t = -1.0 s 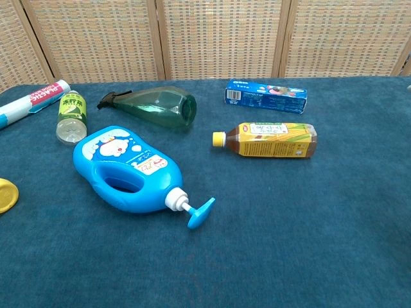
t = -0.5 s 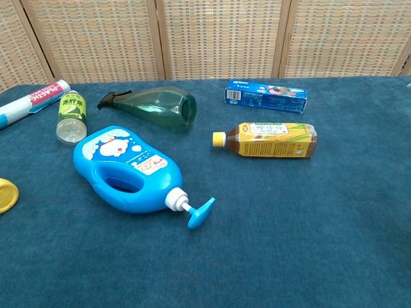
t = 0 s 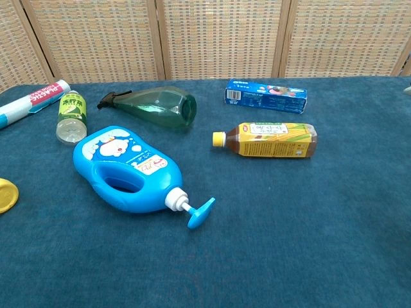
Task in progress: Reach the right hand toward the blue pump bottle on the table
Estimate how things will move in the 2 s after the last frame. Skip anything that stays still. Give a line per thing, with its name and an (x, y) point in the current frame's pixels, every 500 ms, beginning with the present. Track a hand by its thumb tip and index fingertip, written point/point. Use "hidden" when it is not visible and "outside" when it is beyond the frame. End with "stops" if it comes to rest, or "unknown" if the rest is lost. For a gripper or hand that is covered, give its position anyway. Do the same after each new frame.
right five-fingered robot hand: (410, 138)/(405, 91) (410, 125)/(392, 75) (325, 139)/(294, 89) (236, 173)/(202, 128) (193, 205)/(162, 165)

